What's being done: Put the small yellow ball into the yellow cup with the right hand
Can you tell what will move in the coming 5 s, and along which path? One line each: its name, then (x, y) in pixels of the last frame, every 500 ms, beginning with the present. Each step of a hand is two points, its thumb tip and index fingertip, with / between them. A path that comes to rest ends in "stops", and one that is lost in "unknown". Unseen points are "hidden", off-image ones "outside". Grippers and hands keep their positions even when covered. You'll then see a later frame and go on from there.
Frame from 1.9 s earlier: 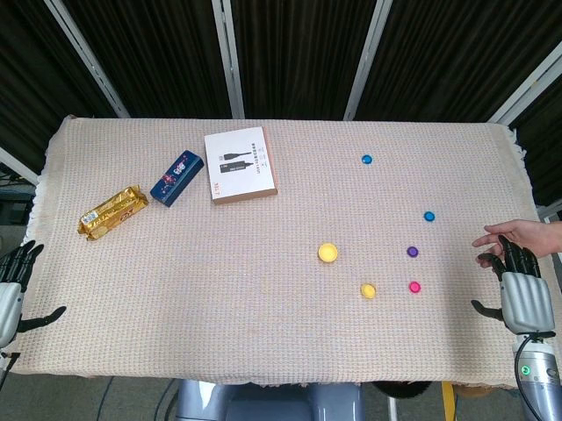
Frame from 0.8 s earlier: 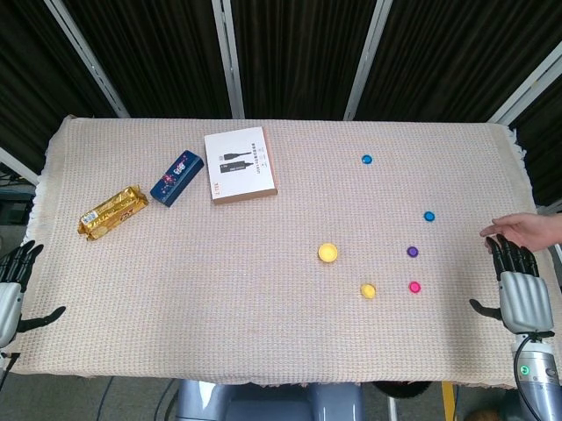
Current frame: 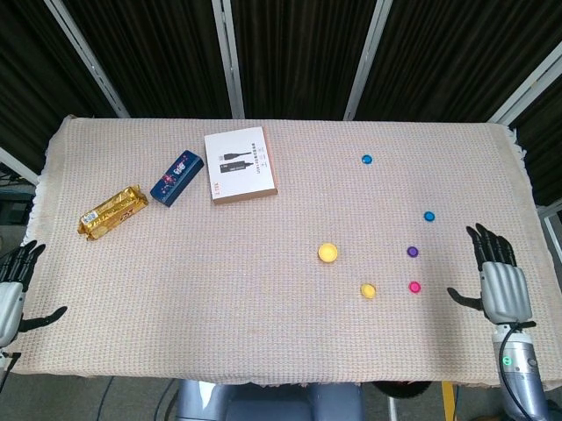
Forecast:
right robot hand: (448, 289)/(467, 227) (386, 297)/(398, 239) (355, 310)/(361, 267) (346, 310)/(350, 280) (347, 303)/(349, 279) (356, 298)/(356, 278) (360, 298)/(360, 281) (363, 298)/(363, 283) (364, 298)/(364, 283) (367, 298)/(366, 278) (372, 298)/(370, 279)

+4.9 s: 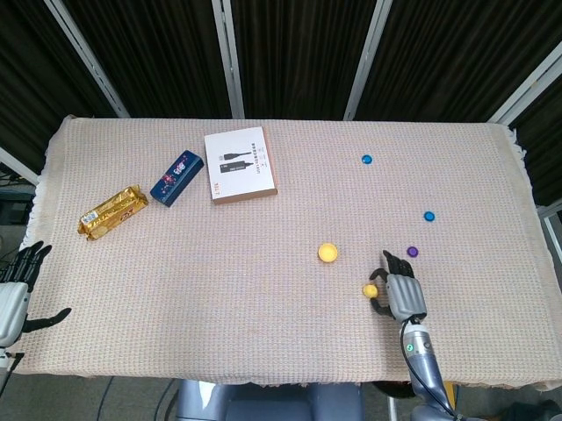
small yellow ball: (370, 290) (367, 288) (360, 273) (348, 257) (340, 251) (337, 251) (333, 252) (331, 252) stops
right robot hand: (372, 299)/(371, 279) (370, 296)/(369, 279) (364, 281)/(363, 265) (351, 265)/(350, 250) (342, 259)/(342, 243) (340, 258)/(340, 243) (336, 259)/(335, 244) (335, 259)/(334, 244) (333, 259)/(333, 245) (332, 264)/(333, 241) (334, 267)/(336, 231)

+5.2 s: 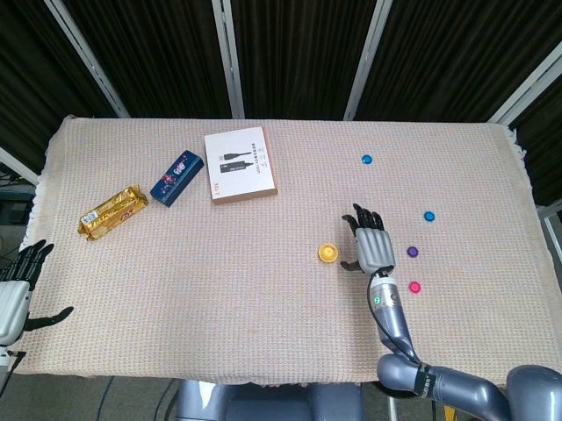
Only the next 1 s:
right robot hand: (341, 263)/(342, 218) (401, 269)/(406, 207) (453, 295)/(468, 230)

